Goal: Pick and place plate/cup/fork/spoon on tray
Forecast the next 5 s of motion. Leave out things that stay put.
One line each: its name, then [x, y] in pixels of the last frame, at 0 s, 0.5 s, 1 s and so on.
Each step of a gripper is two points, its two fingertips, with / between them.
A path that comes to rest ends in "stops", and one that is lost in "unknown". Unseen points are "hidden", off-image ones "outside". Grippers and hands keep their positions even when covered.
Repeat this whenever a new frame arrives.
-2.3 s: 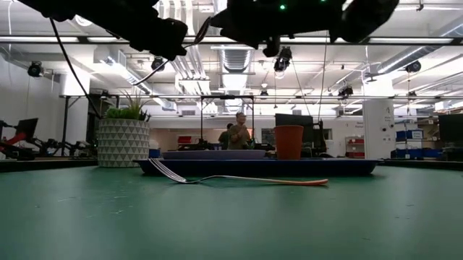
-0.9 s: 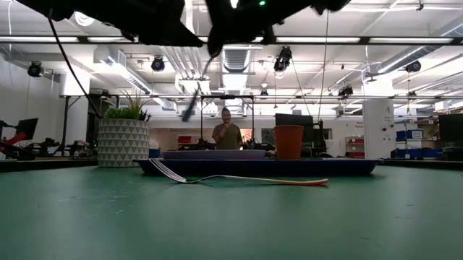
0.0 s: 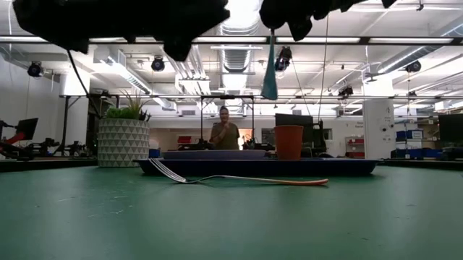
metal spoon with teal handle: [271, 51] [265, 52] [258, 50] [257, 48] [248, 44] [237, 32] [233, 37] [220, 32] [222, 30] [225, 27] [221, 38]
robot's left gripper: [225, 13]/[223, 4] [250, 53]/[251, 45] [264, 57]/[265, 50] [264, 56]/[264, 56] [254, 54]/[254, 54] [241, 39]/[241, 39] [231, 46]/[231, 46] [221, 42]/[221, 42] [224, 33]/[224, 33] [224, 35]/[224, 35] [224, 41]/[224, 41]
robot's right gripper: [270, 8]/[270, 8] [267, 6]/[266, 7] [264, 2]/[264, 3] [265, 2]/[264, 3] outside [289, 2]/[287, 14] [292, 4]/[292, 14] [284, 22]/[284, 32] [245, 25]/[249, 34] [238, 15]/[242, 22] [232, 17]/[232, 18]

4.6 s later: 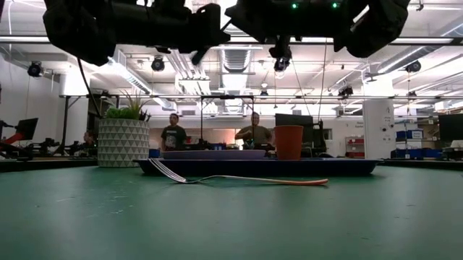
metal spoon with teal handle: [223, 30] [221, 40] [219, 43] [221, 48] [242, 59] [292, 89] [301, 124] [308, 143] [312, 148] [316, 142] [331, 131]
orange cup: [289, 144] [289, 144] [289, 144] [289, 144] [289, 144] [289, 144] [289, 144] [287, 144] [283, 144] [278, 144] [278, 144]
robot's left gripper: [224, 37]/[224, 37] [224, 42]/[224, 42] [223, 46]/[223, 46] [222, 53]/[225, 53] [216, 78]/[225, 78] [202, 67]/[209, 69] [182, 63]/[188, 64] [178, 62]/[183, 63] [178, 57]/[183, 58] [178, 58]/[183, 58] [177, 61]/[182, 63]
robot's right gripper: [237, 13]/[240, 19] [231, 19]/[231, 20] [231, 22]/[231, 22] [230, 26]/[230, 26] [242, 34]/[242, 34] [274, 87]/[275, 87] [282, 138]/[282, 138] [296, 160]/[297, 160] [302, 168]/[303, 168] [293, 151]/[294, 151] [312, 140]/[313, 140]

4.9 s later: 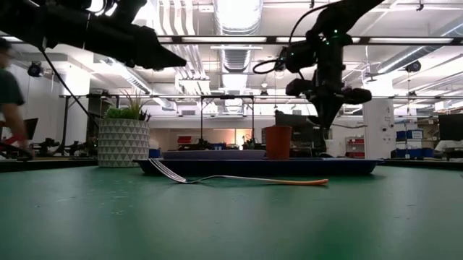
metal spoon with teal handle: [332, 125] [325, 155] [323, 157] stops
robot's left gripper: [177, 60]/[182, 61] [177, 60]/[182, 61] [177, 59]/[182, 60] [177, 60]/[182, 61] [177, 60]/[182, 61] [175, 64]/[180, 66] [173, 68]/[178, 68] [171, 59]/[176, 58] [169, 51]/[174, 51] stops
robot's right gripper: [314, 139]/[314, 139] [306, 165]/[307, 165] [304, 171]/[305, 171] [307, 172]/[307, 172] [305, 171]/[311, 173] [288, 130]/[294, 134] [248, 78]/[250, 83] [225, 56]/[229, 69] [210, 81]/[215, 90] [207, 164]/[212, 164] [201, 176]/[205, 175]

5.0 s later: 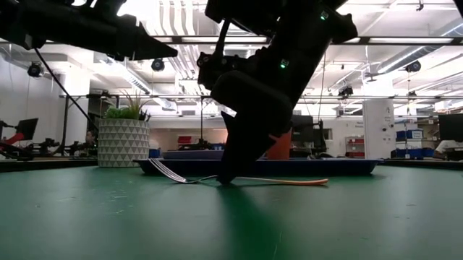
metal fork with orange handle: [238, 177] [238, 146] [244, 100] [249, 95] [275, 118] [285, 135] [290, 149] [294, 160] stops
robot's right gripper: [201, 176]/[205, 175] [203, 175]/[203, 175] [225, 92]/[225, 92] [235, 96]/[235, 96] [268, 127]/[268, 127] [278, 154]/[278, 154] [281, 162]/[281, 162] [279, 173]/[279, 173] [278, 172]/[279, 172] [276, 160]/[286, 162] [285, 133]/[291, 135]

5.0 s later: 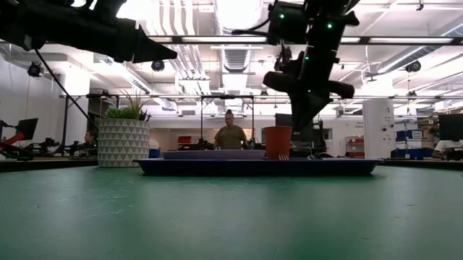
metal spoon with teal handle: [322, 159] [322, 159] [322, 159] [322, 159] [322, 159] [317, 155] [312, 152] [314, 157] stops
robot's right gripper: [285, 133]/[291, 135] [316, 157]/[318, 157] [305, 158]/[316, 160] [305, 177]/[315, 177] [306, 178]/[311, 178] [308, 177]/[308, 177] [297, 167]/[297, 167] [301, 177]/[301, 177] [299, 178]/[304, 178] [284, 160]/[292, 162] [291, 168]/[292, 168]

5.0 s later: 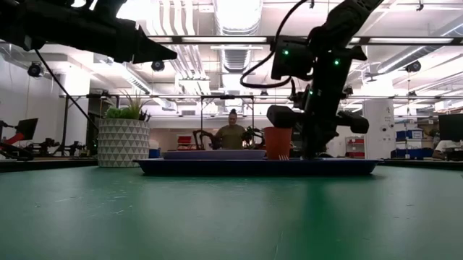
robot's left gripper: [169, 53]/[174, 54] [169, 53]/[174, 54] [169, 53]/[174, 54] [169, 53]/[174, 54] [169, 53]/[174, 54] [155, 56]/[150, 60] [88, 23]/[79, 21] [77, 44]/[76, 44] [89, 55]/[89, 55] [94, 68]/[94, 68] [96, 77]/[96, 77]
robot's right gripper: [291, 168]/[292, 168] [293, 169]/[293, 169] [291, 174]/[291, 174] [292, 177]/[292, 177] [286, 176]/[286, 176] [269, 114]/[269, 114] [310, 80]/[310, 80] [348, 79]/[348, 79] [369, 71]/[369, 71] [364, 79]/[364, 79] [364, 79]/[364, 79]

